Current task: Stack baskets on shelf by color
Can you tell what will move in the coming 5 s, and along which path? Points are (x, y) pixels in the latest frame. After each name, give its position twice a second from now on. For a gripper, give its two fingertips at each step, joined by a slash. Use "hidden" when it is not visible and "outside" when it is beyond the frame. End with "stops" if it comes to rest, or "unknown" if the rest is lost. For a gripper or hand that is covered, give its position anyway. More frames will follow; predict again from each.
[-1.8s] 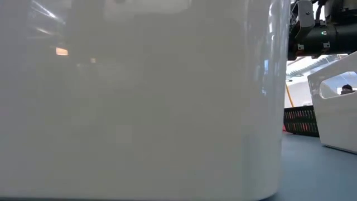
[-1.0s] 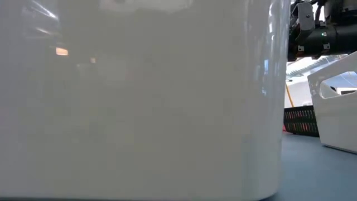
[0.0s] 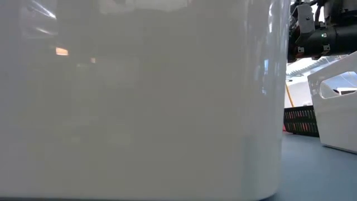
white plastic basket: (134, 78) (134, 78) (134, 78) (134, 78) (134, 78) (134, 78) (134, 78) (134, 78) (134, 78) (134, 78) (148, 76)
right gripper: (252, 51)/(257, 42) (252, 51)/(257, 42) (252, 51)/(257, 42) (252, 51)/(257, 42) (252, 51)/(257, 42) (252, 51)/(257, 42) (253, 50)/(257, 41) (252, 46)/(257, 38) (251, 44)/(255, 35) (259, 50)/(263, 41) (263, 47)/(269, 38)

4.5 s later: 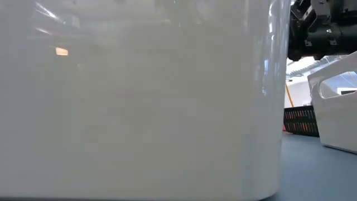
white plastic basket: (134, 78) (148, 76) (161, 75) (172, 78) (177, 88) (187, 75) (201, 46) (214, 17) (220, 1) (218, 19) (216, 37)
left gripper: outside outside outside (214, 24)/(220, 16) (179, 25)/(183, 20) outside outside outside outside outside (215, 40)/(212, 38)
right gripper: (259, 50)/(263, 41) (263, 47)/(269, 38) (267, 45)/(274, 34) (271, 46)/(278, 35) (274, 52)/(280, 41) (276, 56)/(281, 46) (276, 60)/(282, 50) (276, 64)/(283, 53) (279, 74)/(285, 65) (279, 81)/(284, 75) (276, 83)/(280, 79)

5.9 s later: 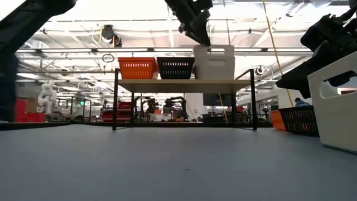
black slotted basket: (310, 121) (310, 121) (310, 121) (310, 121) (310, 121) (310, 121) (310, 121) (313, 121) (317, 121) (321, 121) (322, 121)
left gripper: (210, 46)/(207, 45) (214, 45)/(211, 44) (248, 22)/(250, 18) (271, 47)/(265, 48) (261, 73)/(257, 72) (283, 74)/(278, 65) (315, 69)/(308, 50) (313, 84)/(307, 69) (302, 104)/(299, 98) (299, 109)/(295, 103) (297, 111)/(293, 103)
right gripper: (275, 83)/(279, 79) (275, 80)/(279, 76) (271, 27)/(278, 20) (271, 36)/(285, 16) (274, 42)/(287, 22) (273, 31)/(283, 18) (271, 15)/(278, 9) (272, 10)/(277, 6) (272, 8)/(277, 5) stops

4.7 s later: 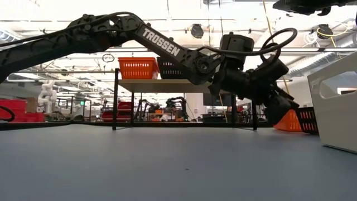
orange slotted basket: (293, 120) (293, 120) (293, 120) (293, 120) (294, 120) (298, 120) (300, 120) stops
left gripper: (300, 106)/(295, 99) (295, 115)/(292, 106) (295, 115)/(292, 106) (295, 116)/(292, 107) (296, 115)/(293, 106) (296, 115)/(294, 107) (296, 107)/(294, 103) (302, 104)/(301, 100) (313, 107)/(312, 102) (316, 111)/(314, 102) (307, 110)/(305, 98)

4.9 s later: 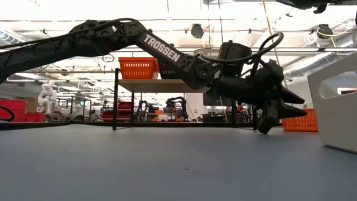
orange slotted basket: (301, 120) (301, 120) (301, 120) (301, 120) (301, 120) (301, 120) (301, 120) (301, 120) (301, 120) (303, 117) (308, 117)
left gripper: (307, 113)/(305, 102) (306, 96)/(303, 83) (299, 110)/(299, 97) (291, 115)/(289, 104) (290, 116)/(289, 105) (292, 114)/(291, 107) (294, 112)/(291, 102) (292, 112)/(290, 104) (289, 112)/(289, 108) (293, 114)/(294, 111) (298, 112)/(300, 109)

